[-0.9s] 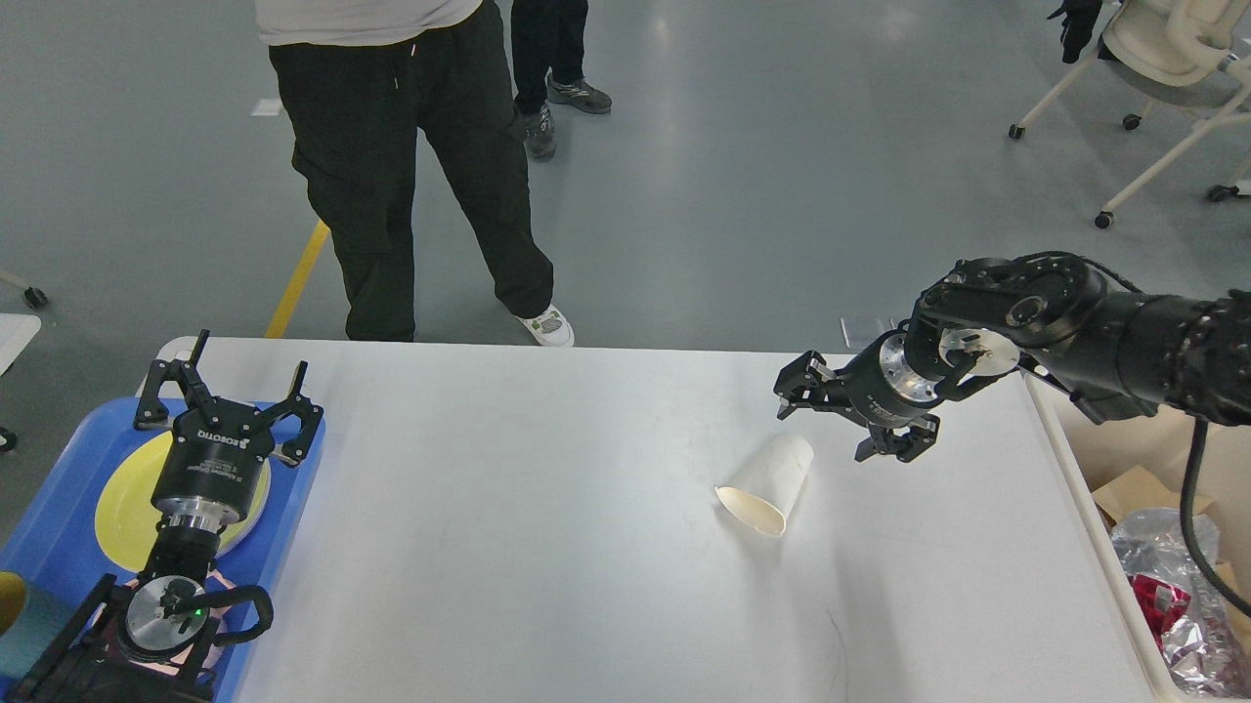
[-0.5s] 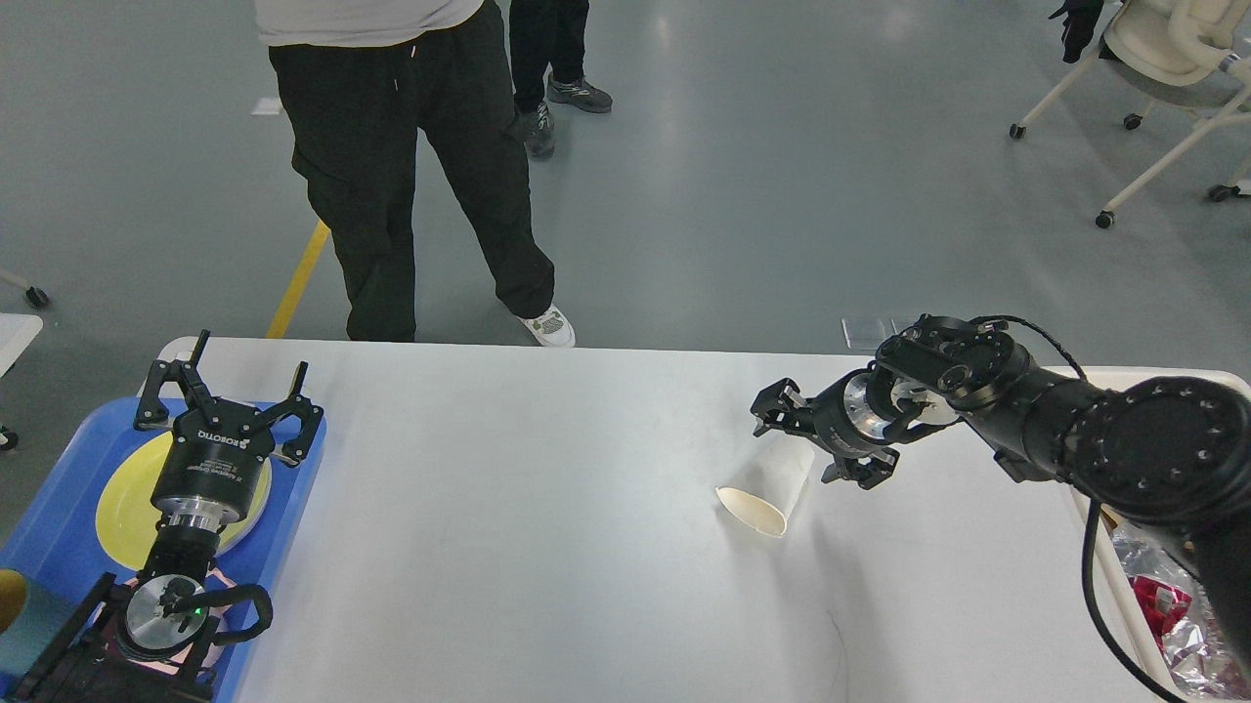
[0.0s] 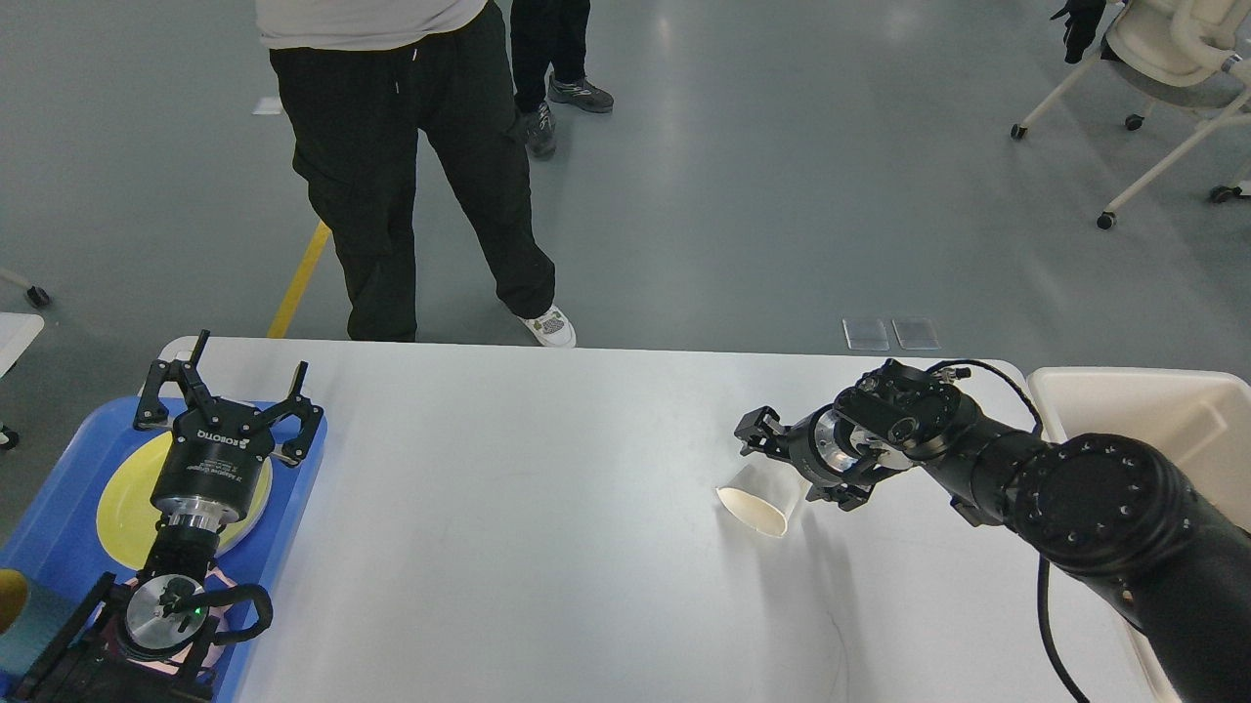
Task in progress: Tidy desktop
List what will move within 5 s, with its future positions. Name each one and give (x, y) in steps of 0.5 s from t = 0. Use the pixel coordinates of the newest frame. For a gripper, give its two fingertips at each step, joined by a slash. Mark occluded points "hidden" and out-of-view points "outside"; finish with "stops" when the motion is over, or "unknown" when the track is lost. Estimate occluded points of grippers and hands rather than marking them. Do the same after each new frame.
white paper cup: (768, 486) (768, 490) (789, 496) (837, 490) (968, 482) (992, 448) (1176, 469) (1206, 550) (1213, 575) (1185, 628) (1185, 678)
crumpled silver and red foil wrapper: hidden (1177, 598) (1177, 598) (1177, 598) (1177, 598) (1177, 598) (1177, 598) (1177, 598) (1177, 600) (1177, 610) (1178, 632)
robot's right gripper: (746, 452)/(807, 493) (759, 463)/(803, 496) (792, 484)/(792, 484) (839, 470)/(839, 470) (957, 457)/(957, 457) (971, 427)/(971, 427) (1193, 459)/(1193, 459) (1220, 574)/(1220, 574) (1178, 580)/(1243, 618) (1175, 567)/outside (1223, 435)/outside

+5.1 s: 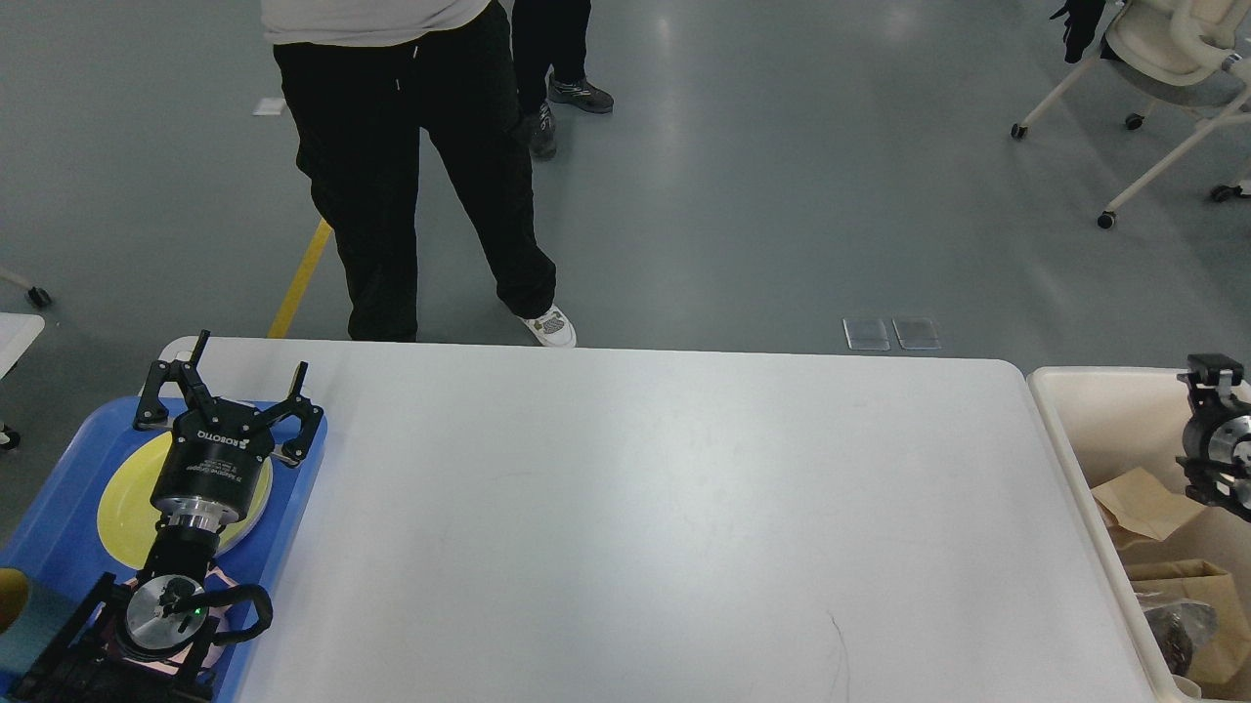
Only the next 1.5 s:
robot's right gripper: (1198, 397)/(1209, 474) (1045, 277)/(990, 341) (1036, 306)/(955, 344) unknown

